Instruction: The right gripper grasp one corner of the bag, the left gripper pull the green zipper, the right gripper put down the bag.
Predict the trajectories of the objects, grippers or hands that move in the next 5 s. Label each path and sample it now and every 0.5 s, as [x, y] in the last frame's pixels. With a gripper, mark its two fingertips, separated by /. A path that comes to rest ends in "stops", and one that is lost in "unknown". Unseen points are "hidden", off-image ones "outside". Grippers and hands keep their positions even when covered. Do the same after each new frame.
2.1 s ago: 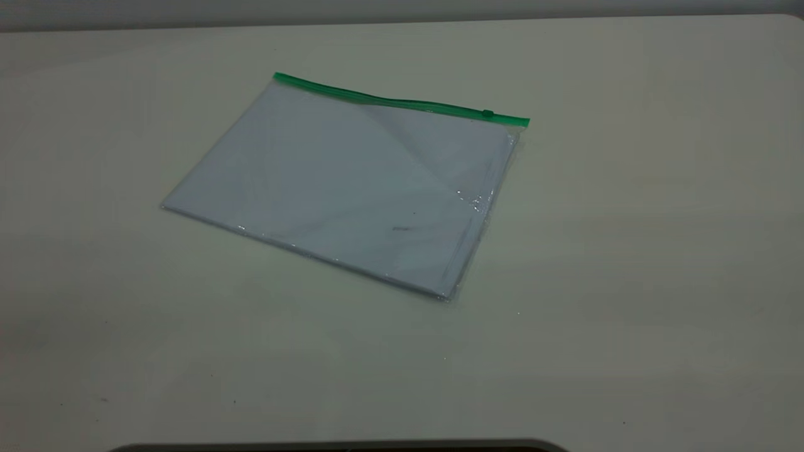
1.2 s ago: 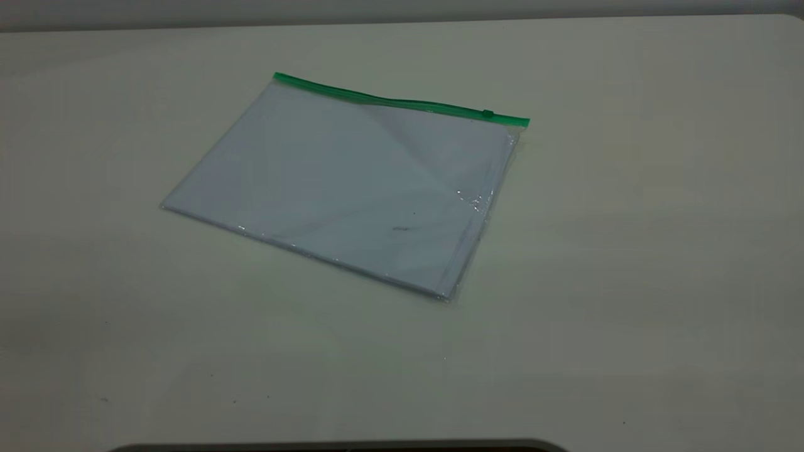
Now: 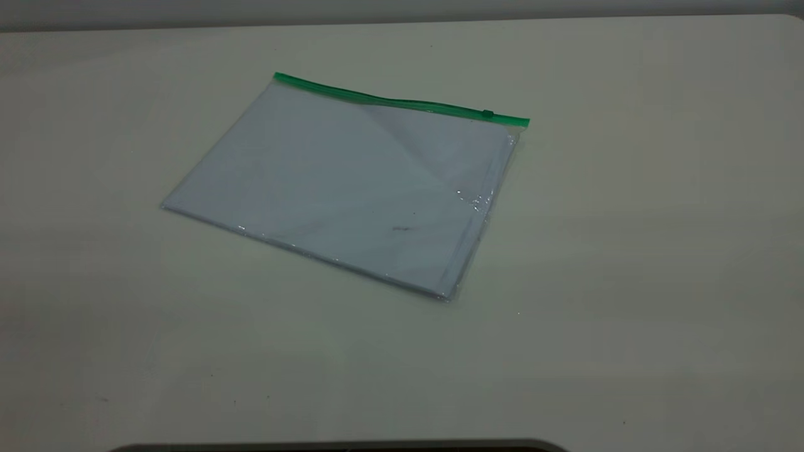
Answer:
clear plastic bag with green zip: [358, 180] [358, 180] [358, 180] [358, 180] [358, 180] [358, 180] [358, 180] [357, 178] [354, 174] [351, 170] [347, 160]
green zipper slider: [487, 114] [487, 114] [487, 114] [487, 114] [487, 114] [487, 114] [487, 114] [485, 111] [477, 98] [470, 86] [446, 46]
robot's right gripper: outside outside outside [647, 54]/[697, 47] [526, 138]/[566, 128] [480, 154]/[514, 152] [493, 143]/[522, 149] [491, 142]/[520, 148] [461, 148]/[486, 156] [462, 138]/[464, 138] [439, 102]/[440, 101]

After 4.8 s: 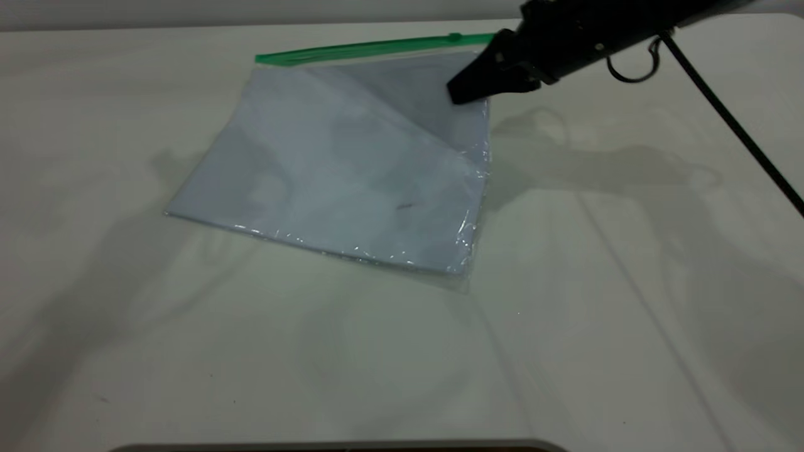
clear plastic bag with green zip: [352, 151] [337, 180] [337, 182] [332, 182] [322, 175] [318, 169] [326, 168] [357, 166] [373, 157] [370, 148] [377, 151]
green zipper slider: [455, 38] [427, 64] [426, 68] [416, 68] [402, 59] [399, 49] [400, 50] [398, 50] [358, 48] [288, 57] [263, 75]
robot's left gripper: outside outside [327, 17]/[339, 40] [373, 30]/[374, 61] [389, 47]/[391, 78] [402, 38]/[403, 66] [404, 52]/[404, 55] [400, 54]/[400, 58] [358, 48]/[358, 52] [277, 59]/[277, 61] [224, 89]/[224, 91]
robot's right gripper: [454, 94]/[455, 94] [435, 121]/[437, 120] [437, 124]/[438, 123] [437, 124]/[438, 123] [415, 107]/[416, 105] [412, 103]/[412, 101] [413, 101]/[414, 99] [448, 77]/[449, 76] [458, 60]/[459, 60] [467, 49]/[468, 49] [473, 51]/[474, 51]

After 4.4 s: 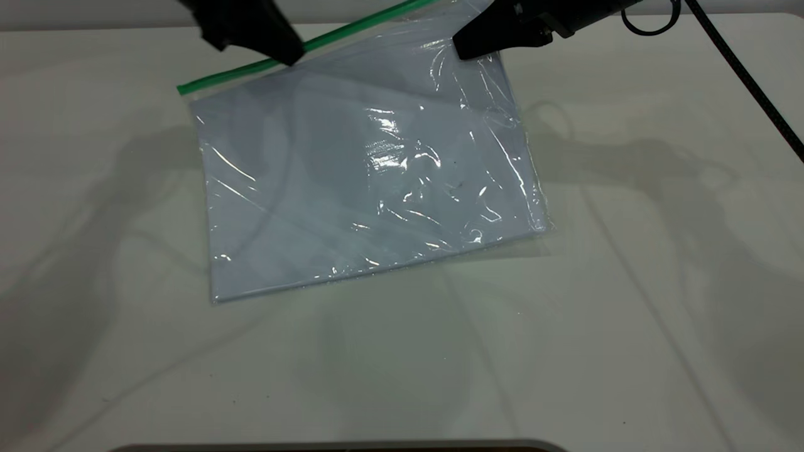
clear plastic bag with green zip: [368, 147] [376, 150] [383, 154] [391, 158] [396, 165] [402, 171] [407, 177] stops
green zipper slider: [293, 53] [268, 72] [242, 90] [226, 106] [243, 106] [260, 107] [274, 108] stops
robot's left gripper: [293, 52]/[294, 55] [229, 85]/[229, 88] [200, 101]/[200, 104] [185, 102]/[184, 113] [187, 80]/[204, 100] outside outside outside outside outside outside
robot's right gripper: [466, 49]/[467, 49] [472, 51]/[473, 50] [474, 53]/[475, 52] [485, 53]/[487, 53] [485, 50]/[504, 52] outside outside outside outside outside outside

